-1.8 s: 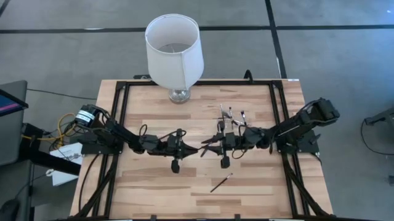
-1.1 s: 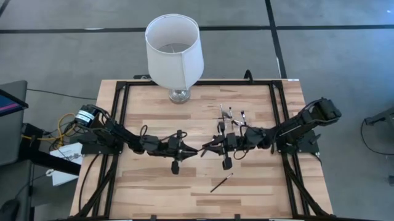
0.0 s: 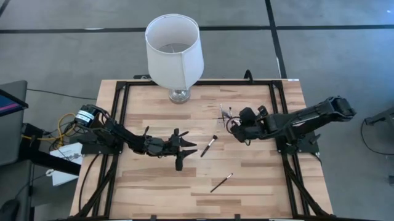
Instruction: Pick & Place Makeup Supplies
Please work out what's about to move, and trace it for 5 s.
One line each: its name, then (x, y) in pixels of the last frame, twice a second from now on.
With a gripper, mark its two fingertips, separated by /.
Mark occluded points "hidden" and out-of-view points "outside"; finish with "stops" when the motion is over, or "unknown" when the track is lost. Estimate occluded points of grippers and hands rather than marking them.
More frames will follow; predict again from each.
robot's left gripper: (197, 146)/(197, 150) (197, 146)/(197, 151) (209, 149)/(211, 153) (217, 176)/(218, 181) (210, 177)/(211, 182) (191, 159)/(192, 164) (192, 152)/(193, 156) (192, 153)/(194, 157) (193, 154)/(194, 158) (193, 154)/(194, 158) (194, 147)/(196, 151)
robot's right gripper: (240, 115)/(240, 115) (238, 116)/(241, 114) (227, 121)/(229, 118) (223, 145)/(225, 141) (222, 181)/(222, 177) (231, 186)/(230, 181) (225, 177)/(224, 173) (222, 183)/(221, 180) (220, 188)/(218, 182) (230, 180)/(227, 175) (229, 180)/(227, 175)

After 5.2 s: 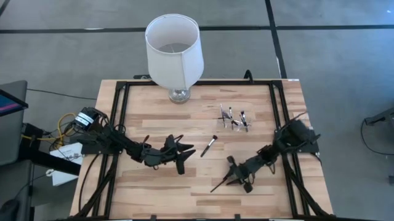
thin black makeup brush: (222, 183) (219, 178) (217, 172) (215, 167) stops
robot's left gripper: (194, 146)/(196, 150) (198, 153)/(199, 157) (214, 166)/(214, 170) (211, 168)/(211, 175) (211, 166)/(212, 173) (211, 166)/(212, 173) (211, 161)/(212, 168) (209, 164)/(210, 170) (208, 164)/(209, 171) (210, 169)/(210, 174) (211, 169)/(211, 170)
robot's right gripper: (225, 184)/(223, 180) (220, 180)/(220, 179) (216, 172)/(216, 172) (216, 170)/(215, 169) (218, 166)/(217, 161) (211, 170)/(210, 166) (214, 168)/(214, 168) stops

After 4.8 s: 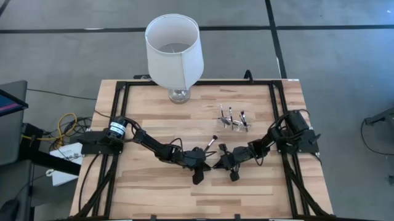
thin black makeup brush: (217, 167) (218, 167) (210, 158) (203, 147) (203, 147) (203, 147) (205, 147) (217, 133) (232, 117) (239, 118) (242, 118)
robot's left gripper: (211, 170)/(211, 170) (211, 172)/(211, 172) (198, 154)/(198, 154) (197, 150)/(197, 151) (197, 150)/(197, 150) (197, 150)/(197, 151) (196, 150)/(197, 151) (196, 145)/(197, 151) stops
robot's right gripper: (214, 167)/(214, 166) (212, 161)/(212, 157) (238, 158)/(236, 152) (212, 148)/(213, 143) (201, 148)/(201, 143) (201, 146)/(201, 145) (201, 146)/(201, 145) (214, 134)/(214, 134) (226, 112)/(226, 112) (227, 113)/(228, 112) (223, 110)/(225, 106)

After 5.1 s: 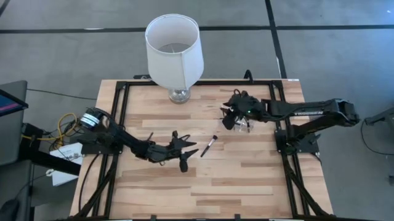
thick makeup brush with silver band: (209, 146) (209, 146) (208, 147) (204, 150) (202, 149) (202, 149) (202, 150) (202, 148) (201, 146) stops
robot's left gripper: (197, 144)/(199, 149) (206, 144)/(209, 149) (205, 145)/(208, 151) (203, 146)/(206, 153) (200, 146)/(203, 151) (199, 146)/(202, 151) (202, 149)/(203, 150) (205, 144)/(206, 145) (202, 145)/(202, 147) (199, 143)/(200, 145) (199, 142)/(200, 144)
robot's right gripper: (220, 109)/(223, 105) (214, 127)/(215, 123) (210, 149)/(210, 144) (207, 158)/(208, 153) (207, 160)/(208, 155) (207, 160)/(208, 155) (215, 163)/(215, 158) (219, 156)/(220, 150) (205, 149)/(207, 140) (205, 142)/(205, 138) (204, 138)/(204, 135)

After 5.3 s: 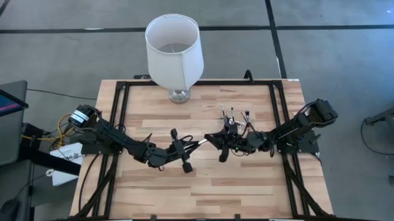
thick makeup brush with silver band: (201, 143) (210, 137) (228, 129) (247, 123) hidden hidden hidden hidden (244, 125) stops
robot's left gripper: (199, 141)/(200, 143) (198, 138)/(201, 144) (197, 138)/(200, 144) (197, 138)/(200, 144) (197, 138)/(200, 144) (197, 138)/(200, 144) (197, 138)/(200, 144) (180, 130)/(185, 135) (149, 135)/(149, 142) (146, 134)/(144, 141) (142, 130)/(142, 134)
robot's right gripper: (204, 137)/(204, 136) (204, 137)/(204, 137) (232, 115)/(232, 115) (242, 111)/(242, 111) (240, 111)/(240, 111) (246, 115)/(246, 114) (242, 119)/(243, 117) (242, 116)/(246, 111) (253, 115)/(256, 109) (243, 130)/(243, 125) (249, 127)/(250, 121)

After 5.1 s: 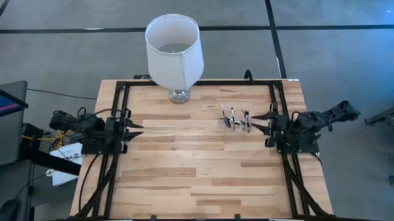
robot's left gripper: (144, 128)/(143, 132) (148, 127)/(148, 129) (151, 127)/(151, 128) (154, 126)/(154, 128) stops
robot's right gripper: (250, 124)/(250, 119) (253, 124)/(254, 119) (247, 130)/(247, 126) stops

